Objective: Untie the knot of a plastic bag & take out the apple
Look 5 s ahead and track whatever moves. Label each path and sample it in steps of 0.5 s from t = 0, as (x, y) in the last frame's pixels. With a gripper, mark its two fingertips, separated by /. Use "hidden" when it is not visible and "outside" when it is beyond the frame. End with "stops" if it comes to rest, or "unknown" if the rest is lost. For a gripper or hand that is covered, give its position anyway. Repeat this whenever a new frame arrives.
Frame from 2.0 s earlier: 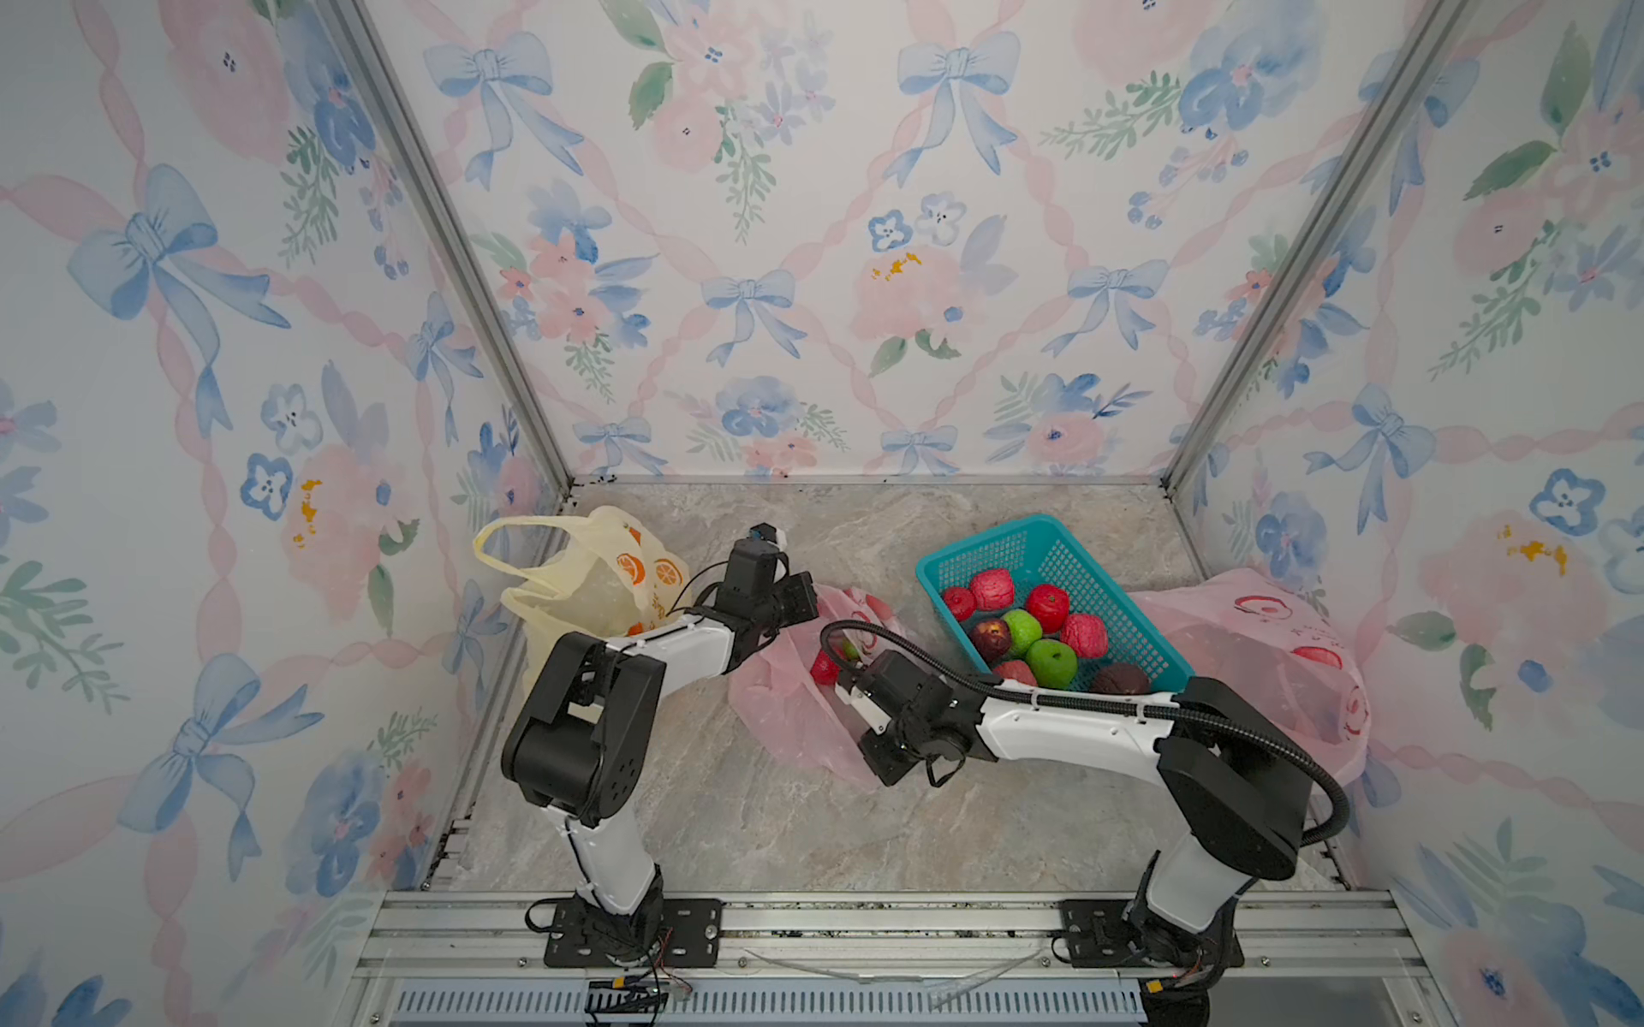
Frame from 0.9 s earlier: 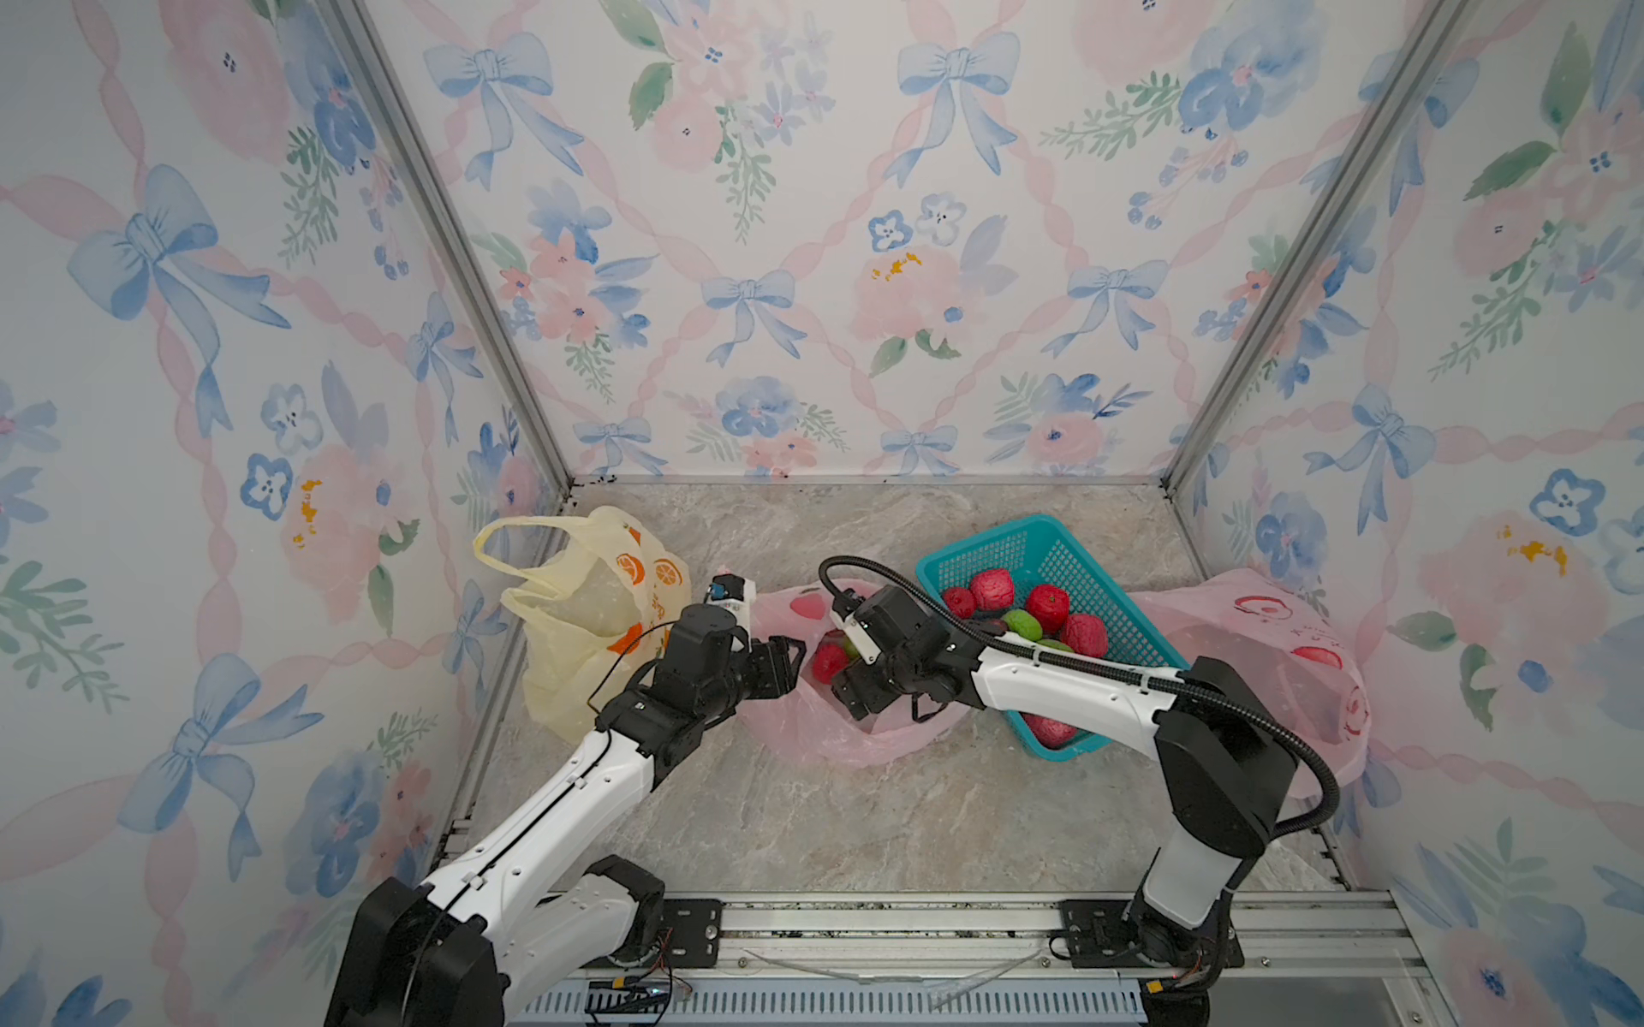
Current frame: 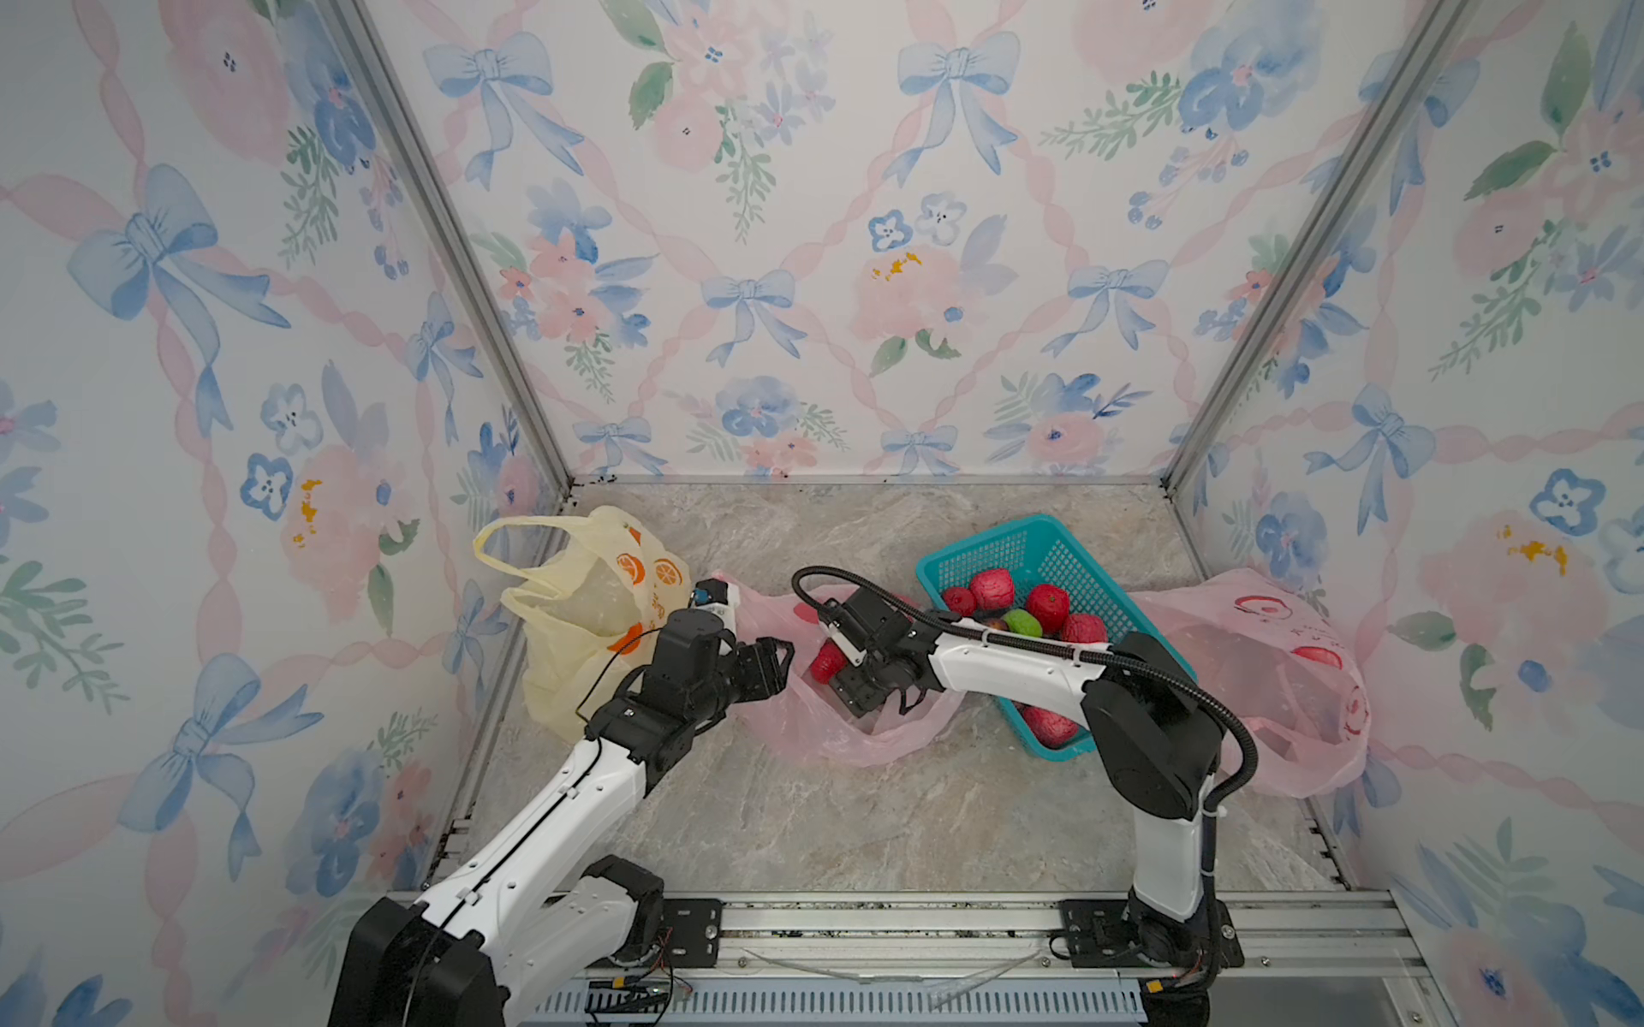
dark red-brown fruit: hidden (858, 678) (867, 594) (1008, 592) (1080, 633) (1087, 647) (1089, 652) hidden hidden hidden hidden
right gripper: (835, 688)/(863, 668) (840, 686)/(866, 662) (853, 611)/(876, 583) (993, 606)/(1012, 578) (1062, 639)/(1087, 619) (1066, 652)/(1097, 632) (1064, 655)/(1099, 632) (1009, 640)/(1028, 610) (941, 636)/(950, 602) (838, 664)/(862, 637) (817, 664)/(843, 641)

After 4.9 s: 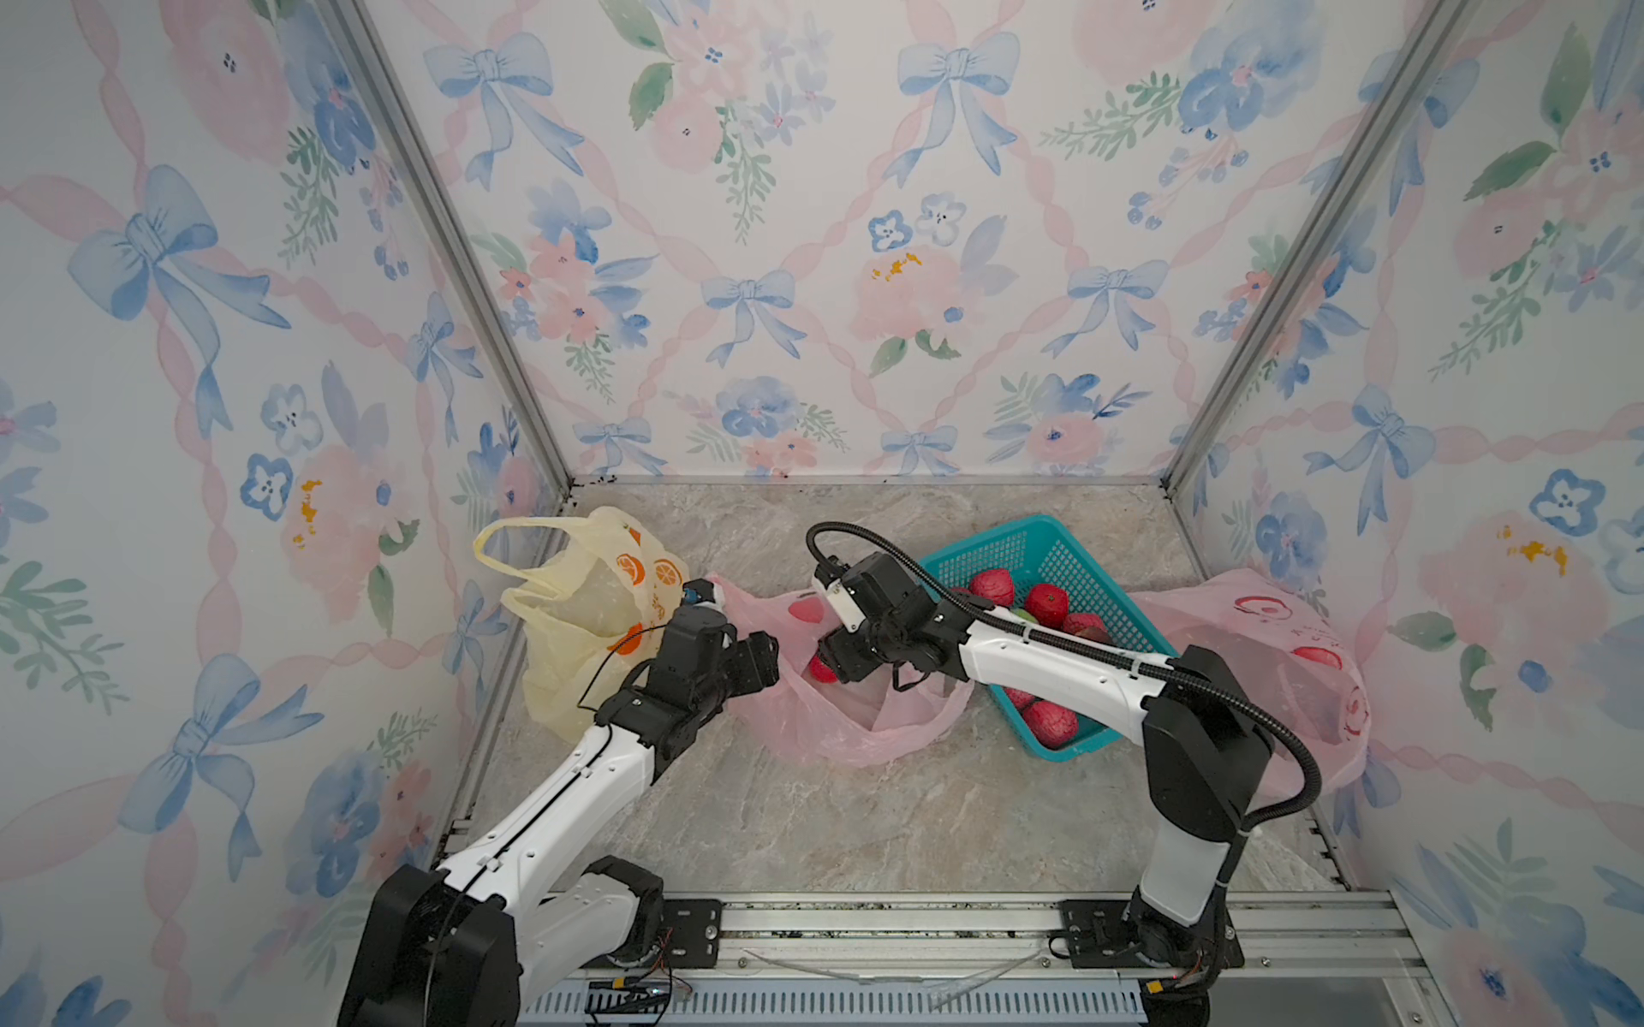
red apple: (825, 665) (822, 668) hidden hidden hidden (830, 650) (871, 578) (939, 576) (1007, 575) (1018, 577) (1024, 580)
left gripper: (778, 644)/(776, 668) (778, 644)/(776, 668) (778, 644)/(776, 668) (777, 643)/(775, 668) (776, 642)/(773, 668) (776, 642)/(773, 668) (778, 642)/(776, 668) (791, 646)/(788, 670) (803, 649)/(801, 673) (811, 645)/(807, 668) (817, 640)/(812, 663)
right gripper: (819, 662)/(845, 639) (809, 673)/(835, 647) (798, 674)/(826, 652) (797, 677)/(825, 657) (803, 682)/(829, 661) (816, 668)/(842, 646) (855, 596)/(881, 567) (925, 592)/(952, 571) (994, 588)/(1023, 575) (1004, 585)/(1035, 574) (1009, 581)/(1045, 573)

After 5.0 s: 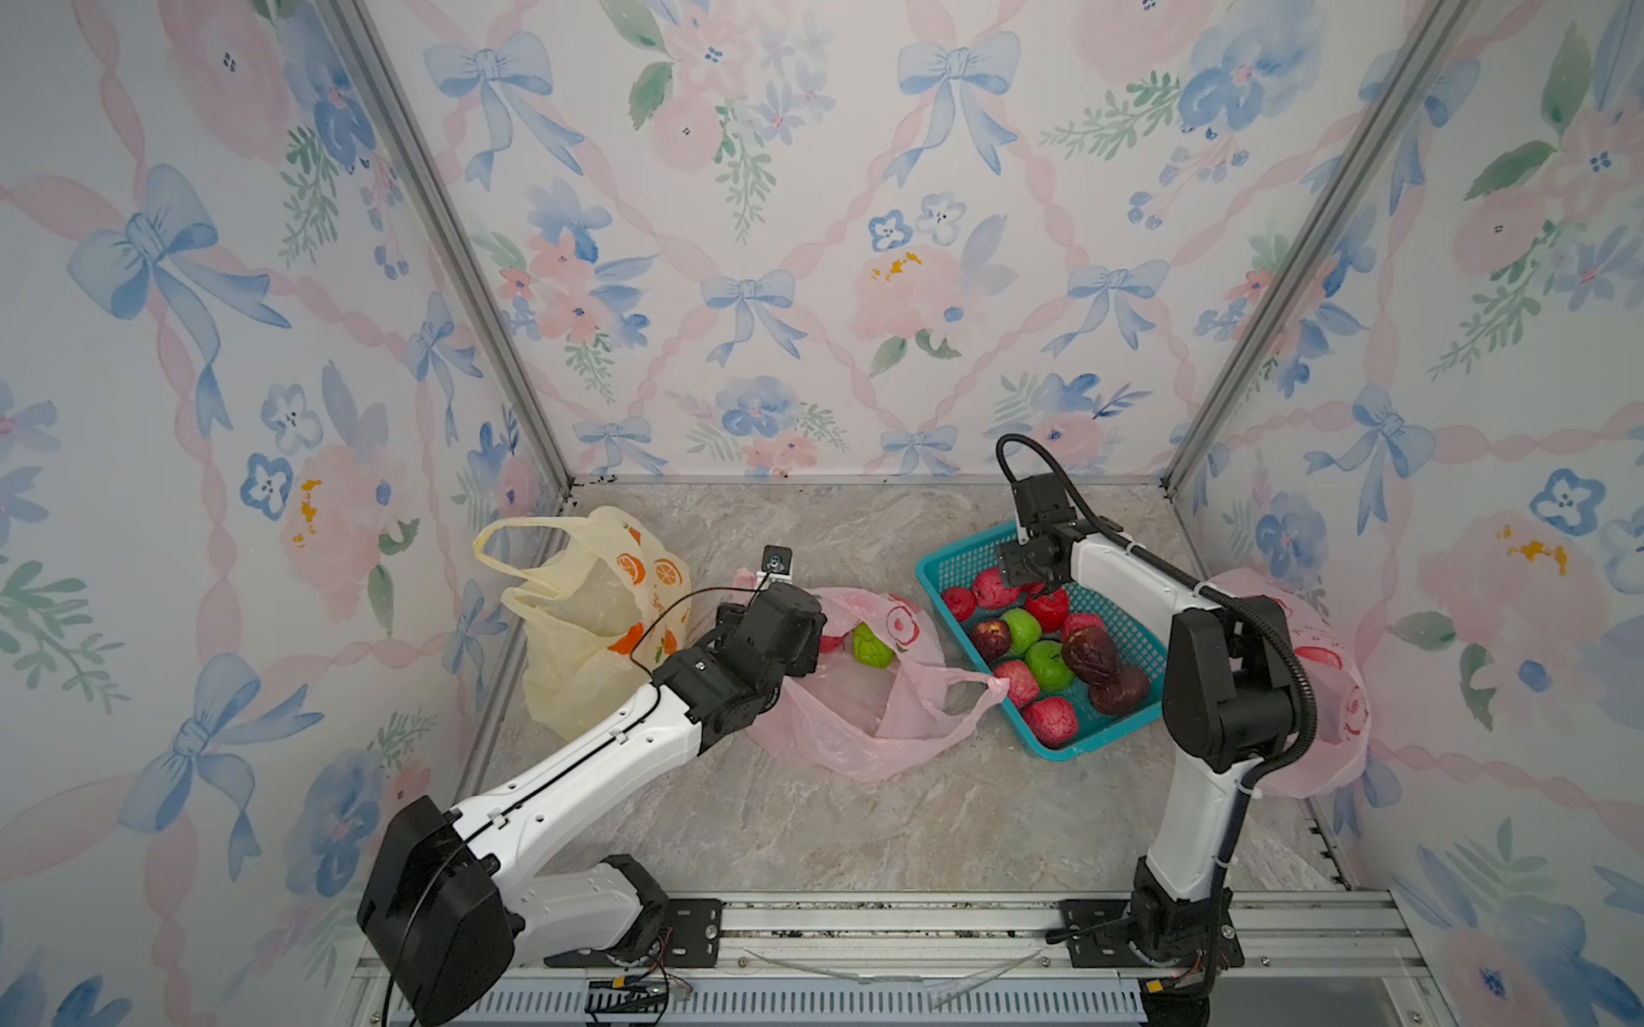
pink plastic bag: (863, 686) (863, 686) (863, 686) (861, 686) (853, 684) (842, 685) (845, 686) (861, 694) (871, 711) (866, 720) (862, 721)
red apple: (827, 637) hidden hidden hidden hidden hidden hidden (847, 656) (862, 677) (856, 682) (849, 680)
green pear: (871, 647) (871, 647) (871, 647) (871, 647) (867, 651) (864, 654) (865, 653) (879, 663) (891, 692) (890, 714) (891, 716)
left gripper: (817, 639)/(812, 662) (833, 645)/(824, 666) (846, 647)/(834, 672) (859, 636)/(844, 673) (843, 648)/(826, 680) (818, 653)/(804, 683) (822, 642)/(808, 674) (843, 650)/(824, 686) (848, 687)/(827, 722) (832, 706)/(816, 738) (819, 703)/(806, 737)
right gripper: (1010, 580)/(1045, 573) (980, 576)/(972, 549) (958, 606)/(928, 573) (944, 613)/(914, 584) (939, 633)/(896, 603) (865, 701)/(862, 661) (835, 714)/(861, 680) (858, 700)/(884, 674) (865, 696)/(887, 672) (843, 700)/(864, 675) (827, 714)/(850, 686)

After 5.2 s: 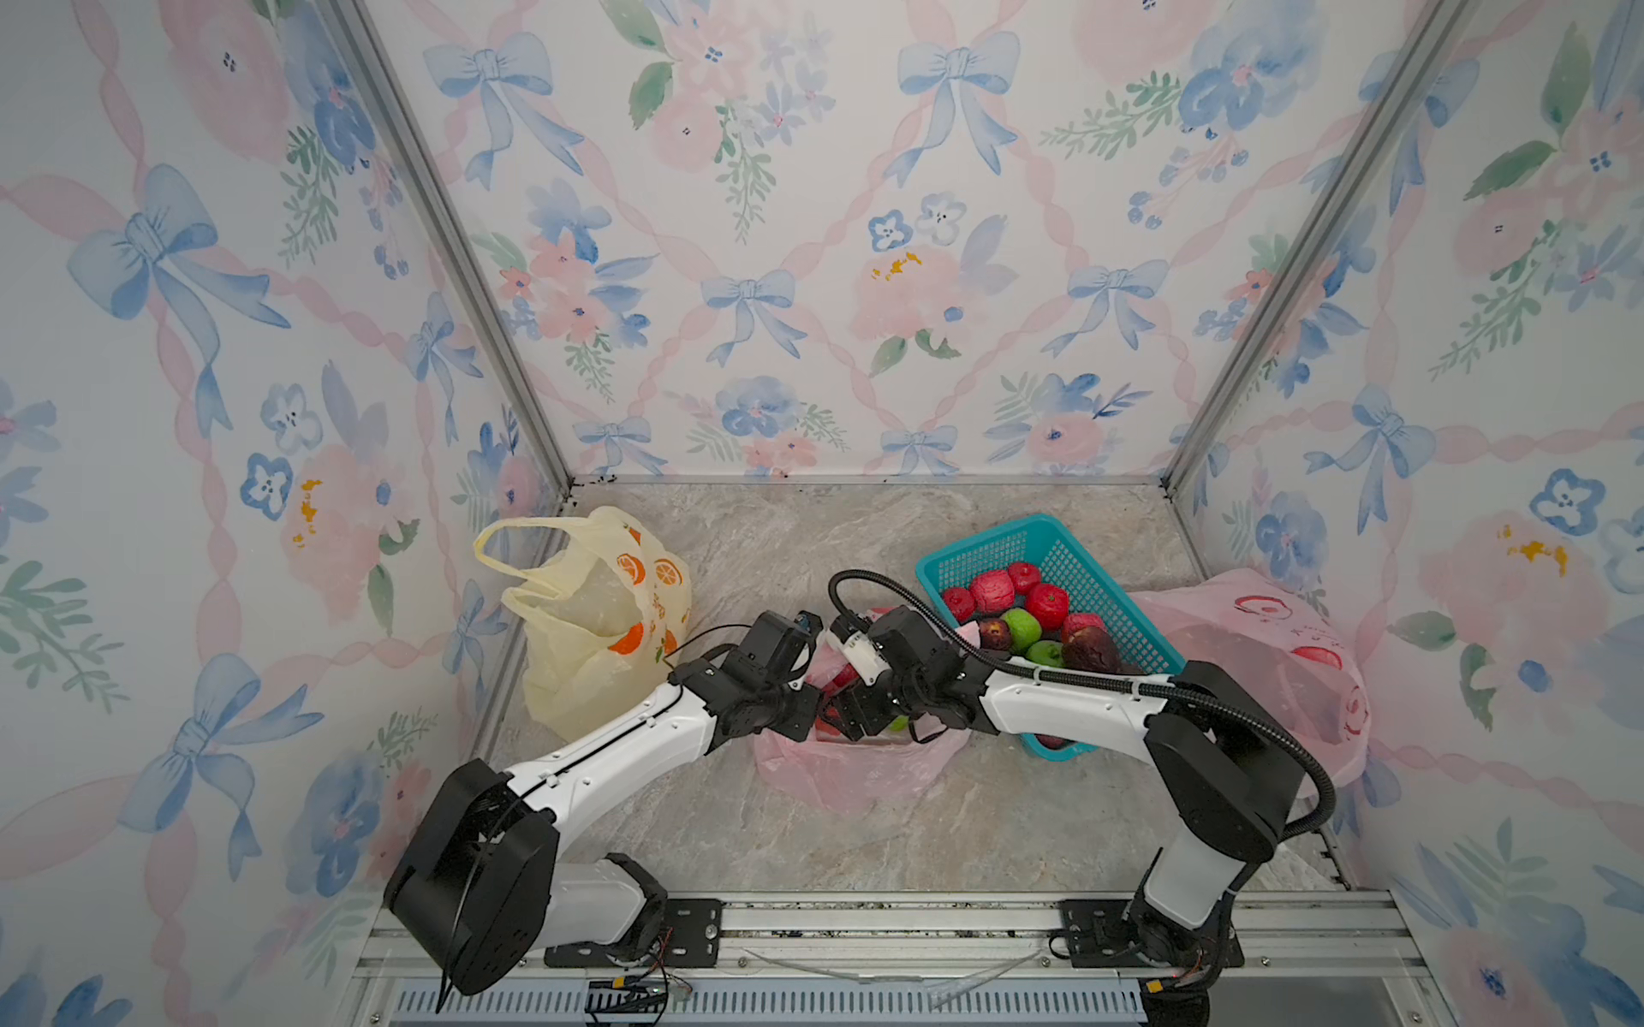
large red strawberry: (832, 716) (830, 716) (830, 716) (843, 709) (869, 651) (941, 571) (963, 593) (973, 604) (977, 609) (979, 611) hidden
right gripper: (822, 716)/(848, 688) (818, 714)/(846, 688) (815, 712)/(845, 690) (827, 721)/(853, 693) (854, 669)/(876, 637) (936, 590)/(934, 560) (951, 598)/(970, 579) (952, 604)/(983, 589) (950, 599)/(989, 584) (944, 585)/(976, 555) (873, 671)/(902, 631)

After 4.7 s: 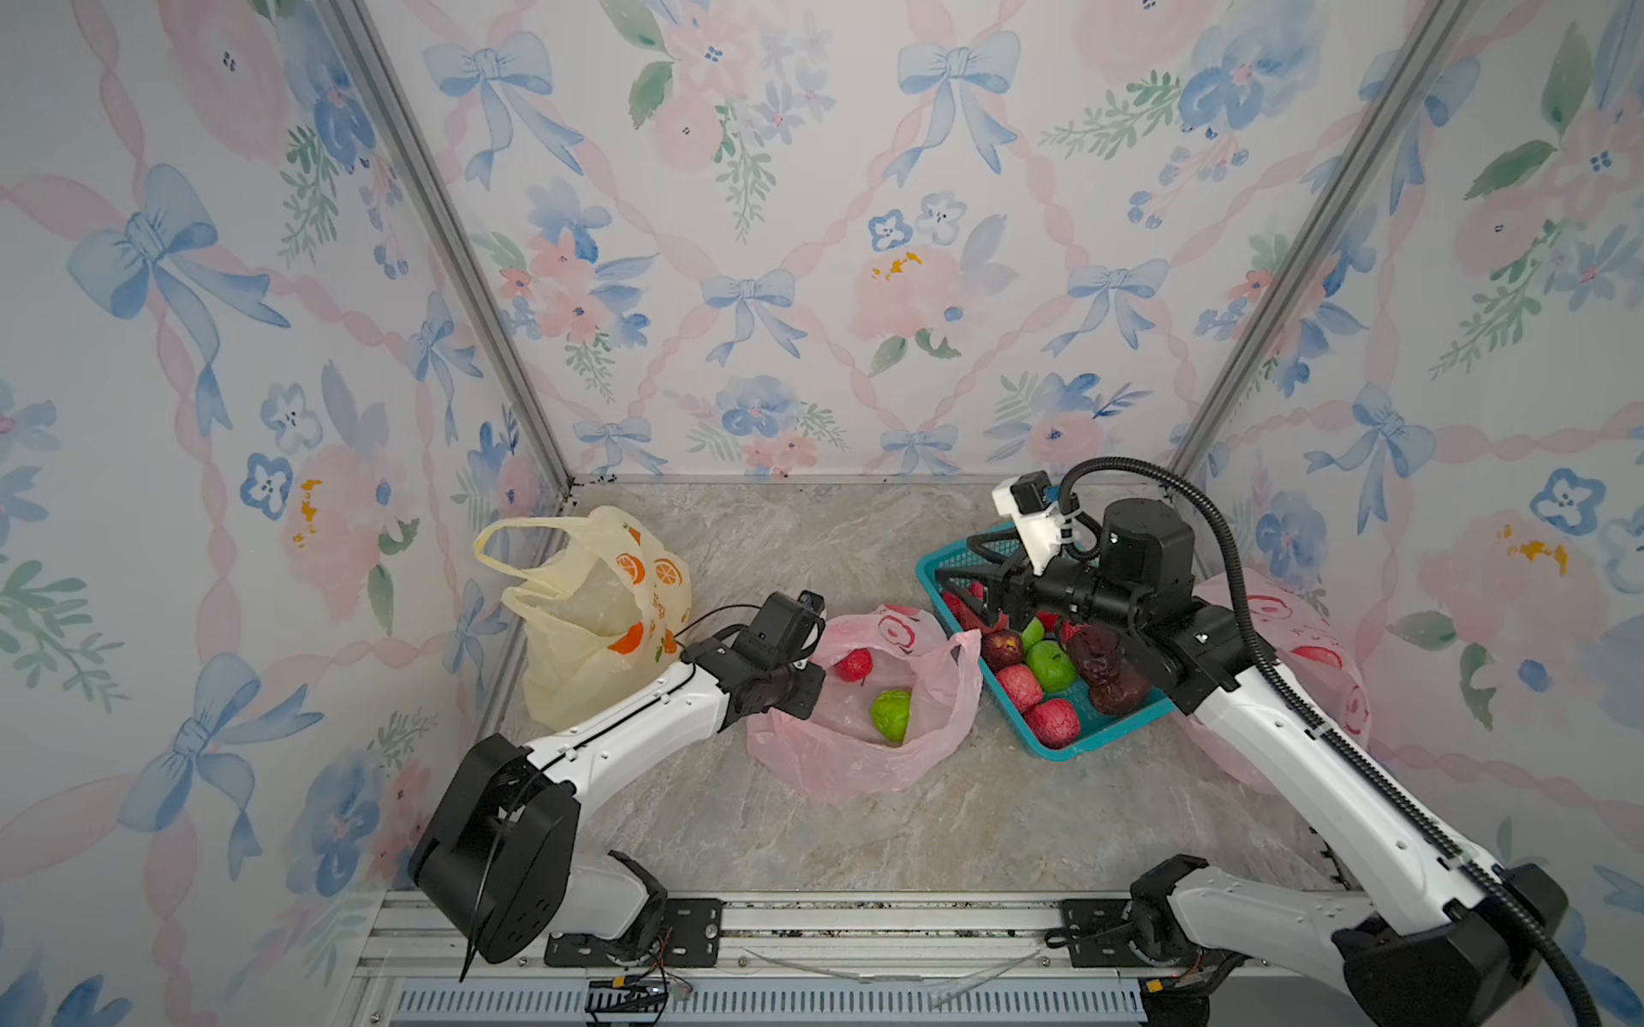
red apple: (853, 665) (853, 665) (853, 665) (853, 668) hidden hidden (866, 669) (947, 581) (1061, 621) (1064, 674) (1064, 681)
right gripper: (940, 580)/(968, 542) (840, 716)/(868, 675) (843, 698)/(868, 668) (837, 686)/(866, 662) (836, 686)/(861, 665) (841, 689)/(866, 668) (859, 683)/(880, 657) (946, 606)/(948, 578) (1053, 639)/(1069, 608) (1047, 681)/(1074, 657) (1036, 677)/(1062, 649)

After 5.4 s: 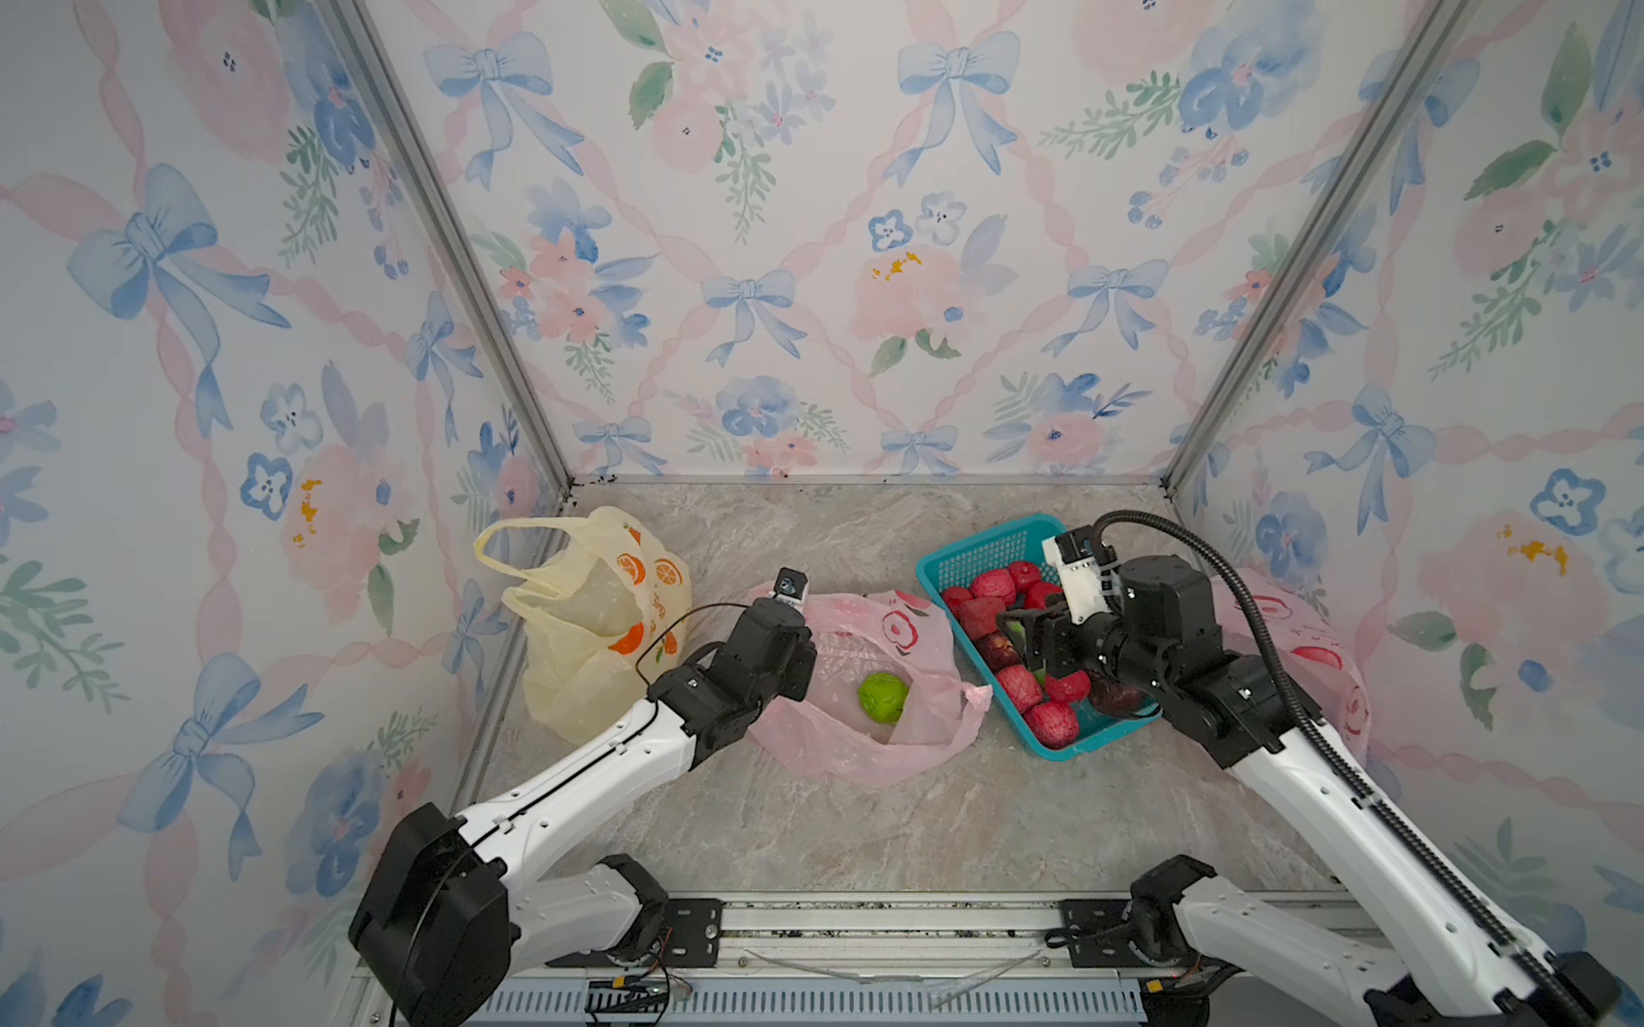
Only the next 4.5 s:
green pear: (881, 696) (879, 698) hidden hidden hidden hidden (863, 670) (876, 632) (1048, 567) (1110, 611)
left gripper: (812, 668)/(801, 698) (817, 668)/(807, 698) (817, 668)/(807, 698) (818, 668)/(807, 699) (818, 669)/(808, 700) (819, 670)/(809, 701) (819, 668)/(809, 699) (827, 657)/(817, 688) (832, 637)/(822, 668) (827, 624)/(817, 655)
right gripper: (1020, 655)/(1007, 616) (846, 689)/(867, 655) (849, 697)/(877, 671) (848, 698)/(876, 674) (844, 698)/(874, 676) (841, 698)/(871, 677) (846, 685)/(873, 660) (858, 639)/(896, 611) (1033, 588)/(1043, 557) (1092, 621)/(1110, 593)

